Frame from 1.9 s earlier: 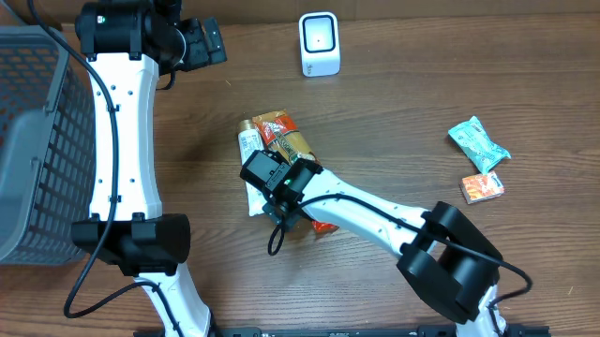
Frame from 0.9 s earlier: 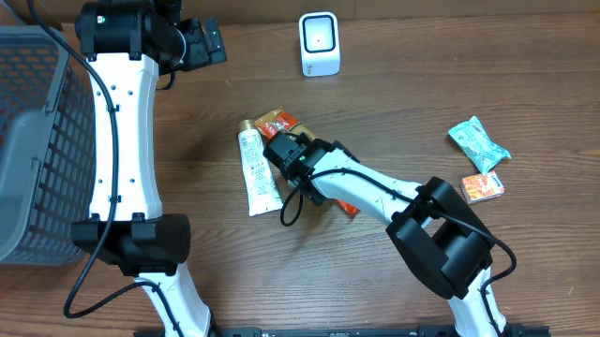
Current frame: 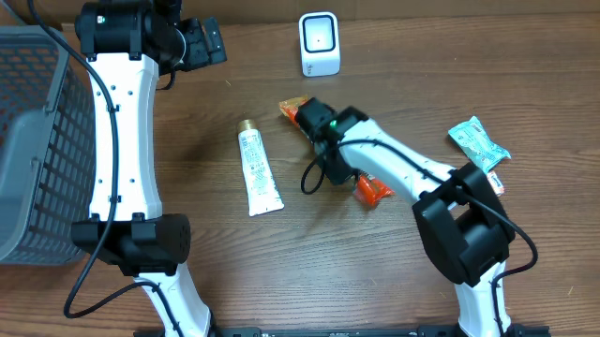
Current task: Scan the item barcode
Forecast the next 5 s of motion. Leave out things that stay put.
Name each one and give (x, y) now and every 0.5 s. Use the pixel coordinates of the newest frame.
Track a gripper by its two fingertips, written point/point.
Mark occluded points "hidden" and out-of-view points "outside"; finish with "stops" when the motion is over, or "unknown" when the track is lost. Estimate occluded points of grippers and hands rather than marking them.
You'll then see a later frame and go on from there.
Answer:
spaghetti pack with red ends: (335, 151) (309, 132) (327, 110) (342, 86) (353, 55) (354, 50) (353, 51) (383, 77) (433, 120) (468, 155) (442, 156)
robot's right gripper: (349, 168)/(352, 166) (319, 155)/(322, 154) (338, 121)/(339, 121) (350, 110)/(353, 111) (361, 63)/(365, 62) (359, 59)/(362, 56) (364, 60)/(367, 58) (388, 98)/(393, 96) (474, 161)/(480, 163) (448, 125)/(493, 138) (303, 125)/(338, 120)

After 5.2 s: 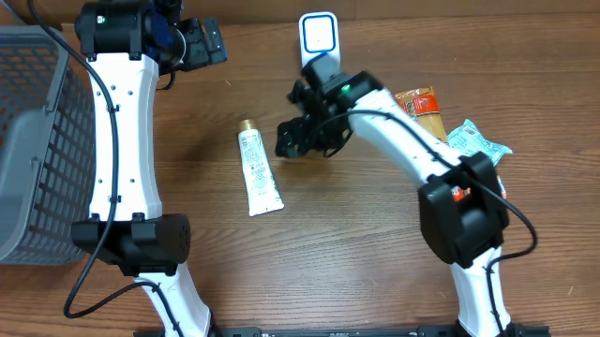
white tube with gold cap: (259, 169) (259, 169) (293, 127) (322, 92) (330, 88) hidden hidden hidden hidden (337, 31) (338, 32)
robot's right gripper: (278, 155)/(310, 147) (253, 172)/(274, 166) (271, 174)/(271, 174) (332, 85)/(332, 85) (335, 99)/(335, 99) (358, 78)/(358, 78) (378, 48)/(378, 48) (384, 29)/(384, 29) (353, 7)/(353, 7) (344, 44)/(344, 44) (347, 44)/(347, 44)

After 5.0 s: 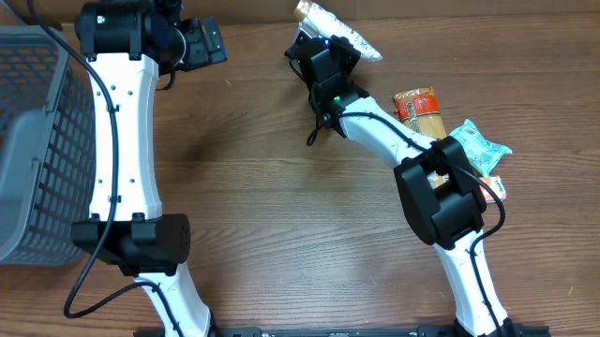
white tube with gold cap: (338, 32) (339, 58) (390, 156) (403, 181) stops
robot's right gripper: (347, 44)/(347, 44) (357, 74)/(357, 74) (392, 167)/(394, 165) (396, 168)/(438, 155) (384, 85)/(435, 58) (453, 49)/(524, 36) (476, 111)/(542, 99) (450, 186)/(505, 176) (439, 195)/(492, 183) stops

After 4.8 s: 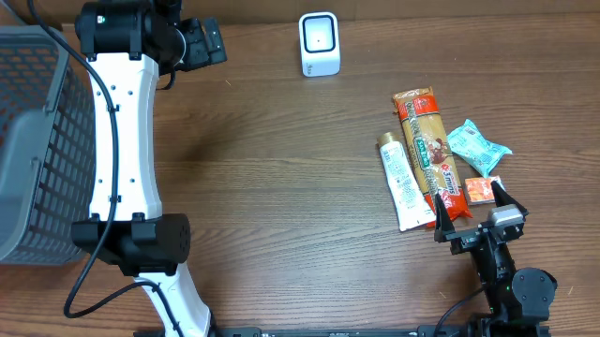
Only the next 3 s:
robot's left gripper: (170, 66)/(219, 50) (158, 50)/(212, 41) (173, 137)/(228, 148) (180, 188)/(231, 195) (178, 196)/(229, 199) stops

